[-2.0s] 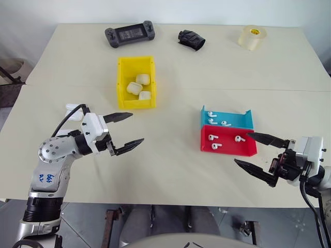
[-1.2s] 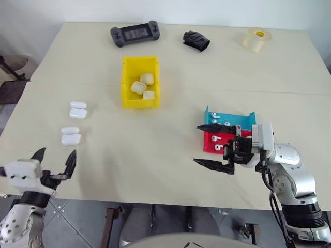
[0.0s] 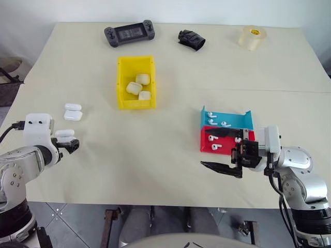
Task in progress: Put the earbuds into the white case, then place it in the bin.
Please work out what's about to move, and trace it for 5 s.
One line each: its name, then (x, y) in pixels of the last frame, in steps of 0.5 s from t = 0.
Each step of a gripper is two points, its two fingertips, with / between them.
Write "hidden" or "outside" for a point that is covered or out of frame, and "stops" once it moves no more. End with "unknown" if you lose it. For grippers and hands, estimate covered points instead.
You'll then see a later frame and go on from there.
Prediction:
white earbud charging case: (66, 138) (69, 137) (85, 133) (126, 142) (166, 151) (190, 157) (190, 160) stops
white earbud: (239, 139) (241, 141) (240, 140) (241, 140) (242, 140) (244, 141) (244, 141) (243, 142) (243, 144) stops
left gripper: (52, 141)/(78, 142) (59, 141)/(84, 142) (74, 138)/(95, 140) (119, 140)/(133, 153) (163, 142)/(170, 165) (190, 144)/(193, 174) (189, 147)/(192, 176) stops
right gripper: (204, 131)/(200, 162) (204, 132)/(200, 164) (206, 131)/(202, 162) (227, 135)/(220, 163) (248, 138)/(238, 163) (255, 138)/(243, 161) (246, 136)/(235, 158) (243, 137)/(235, 154) (240, 139)/(235, 151) (238, 141)/(236, 150) (240, 141)/(240, 151)

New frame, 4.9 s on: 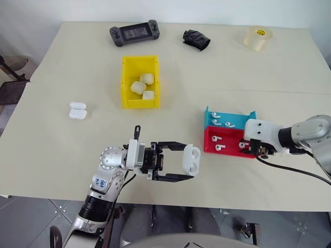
white earbud charging case: (191, 160) (191, 160) (192, 155) (193, 149) (194, 141) (194, 137) (193, 136) (193, 134) (191, 135) (182, 136) (176, 137)
white earbud: (244, 145) (243, 146) (241, 128) (243, 106) (218, 117) (205, 125) (203, 127) hidden hidden hidden hidden
left gripper: (191, 147)/(194, 177) (190, 147)/(193, 176) (191, 143)/(195, 173) (192, 137)/(196, 167) (193, 133)/(196, 161) (193, 130)/(197, 157) (193, 130)/(197, 156) (192, 128)/(196, 154) (189, 128)/(194, 154) (181, 130)/(186, 155) (175, 131)/(180, 155)
right gripper: (240, 141)/(239, 151) (241, 141)/(240, 150) (240, 124)/(237, 133) (242, 102)/(236, 111) (218, 113)/(211, 121) (205, 120)/(199, 129) (203, 125)/(197, 134) (203, 133)/(199, 140) (202, 138)/(199, 144) (214, 131)/(211, 137) (244, 139)/(239, 147)

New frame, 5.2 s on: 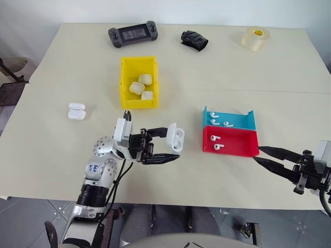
white earbud charging case: (175, 138) (177, 138) (179, 138) (180, 138) (179, 138) (179, 138) (179, 138) (176, 138) (176, 134) (179, 129) (181, 126)
white earbud: (218, 147) (219, 147) (220, 147) (220, 147) (219, 148) (219, 149) (219, 149) (212, 129) (206, 108) (190, 114) (190, 115)
left gripper: (175, 132)/(180, 156) (176, 132)/(183, 156) (179, 132)/(185, 156) (179, 132)/(185, 156) (179, 131)/(185, 156) (179, 131)/(185, 156) (178, 131)/(184, 156) (175, 131)/(181, 156) (175, 128)/(181, 153) (178, 125)/(185, 150) (180, 123)/(187, 147)
right gripper: (258, 148)/(253, 157) (241, 142)/(237, 161) (222, 138)/(223, 161) (215, 139)/(218, 161) (217, 143)/(219, 157) (217, 144)/(218, 156) (217, 145)/(217, 153) (210, 124)/(206, 132) (204, 102)/(197, 111) (189, 108)/(183, 117) (190, 109)/(183, 118)

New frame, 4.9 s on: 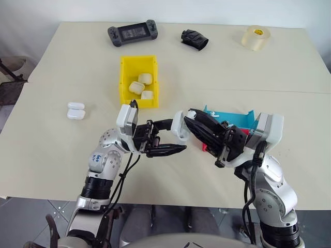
white earbud charging case: (181, 126) (181, 127) (184, 130) (186, 131) (183, 127) (179, 141) (178, 149) (181, 148) (180, 146) stops
white earbud: (191, 115) (189, 115) (190, 120) (192, 123) (188, 122) (184, 136) (183, 144) (185, 142) (185, 141) (184, 139) (184, 138)
left gripper: (180, 123)/(187, 147) (180, 124)/(186, 148) (182, 125)/(188, 150) (185, 126)/(190, 151) (181, 122)/(188, 148) (178, 134)/(184, 160) (178, 141)/(183, 167) (180, 139)/(187, 165) (179, 138)/(186, 163) stops
right gripper: (190, 109)/(184, 118) (188, 109)/(182, 118) (189, 114)/(184, 123) (192, 117)/(188, 129) (198, 111)/(190, 142) (239, 118)/(229, 145) (247, 106)/(236, 127) (228, 100)/(220, 118) (230, 105)/(226, 124) (228, 108)/(225, 124) (226, 111)/(224, 123)

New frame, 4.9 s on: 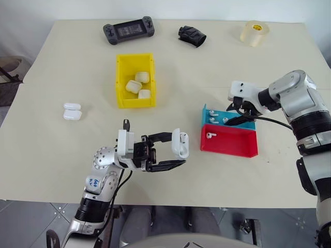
white earbud charging case: (180, 144) (178, 143) (178, 143) (178, 143) (175, 130) (184, 127) (193, 125) (193, 122) (190, 115) (186, 128) (185, 143)
white earbud: (184, 138) (182, 137) (182, 137) (182, 137) (179, 125) (188, 122) (196, 119) (197, 116) (195, 110) (190, 120) hidden
white earbud: (227, 121) (227, 117) (225, 117) (224, 116) (227, 104) hidden hidden hidden (194, 120) (190, 131) hidden
left gripper: (179, 136)/(186, 161) (177, 135)/(185, 160) (177, 135)/(185, 160) (177, 135)/(185, 160) (174, 125)/(183, 148) (182, 123)/(190, 146) (191, 120)/(198, 144) (191, 118)/(199, 141) (188, 112)/(195, 134) (185, 121)/(187, 142) (185, 134)/(184, 153)
right gripper: (226, 110)/(224, 124) (224, 114)/(223, 121) (222, 115)/(221, 120) (221, 113)/(221, 118) (224, 96)/(224, 100) (213, 104)/(211, 109) (201, 113)/(199, 119) (199, 117)/(196, 123) (198, 122)/(192, 132) (218, 125)/(208, 139) (189, 137)/(186, 141)

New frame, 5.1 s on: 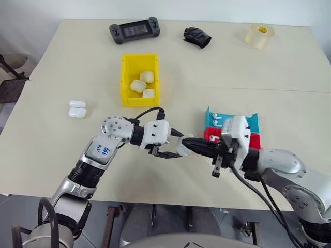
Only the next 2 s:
white earbud charging case: (185, 146) (186, 131) (152, 83) (143, 89) (132, 95)
left gripper: (185, 136)/(183, 156) (183, 121)/(185, 142) (143, 82)/(160, 94) (135, 74)/(156, 87) (128, 76)/(151, 93)
right gripper: (183, 139)/(182, 142) (202, 145)/(202, 147) (227, 129)/(213, 147) (232, 126)/(217, 146) (236, 124)/(218, 145)

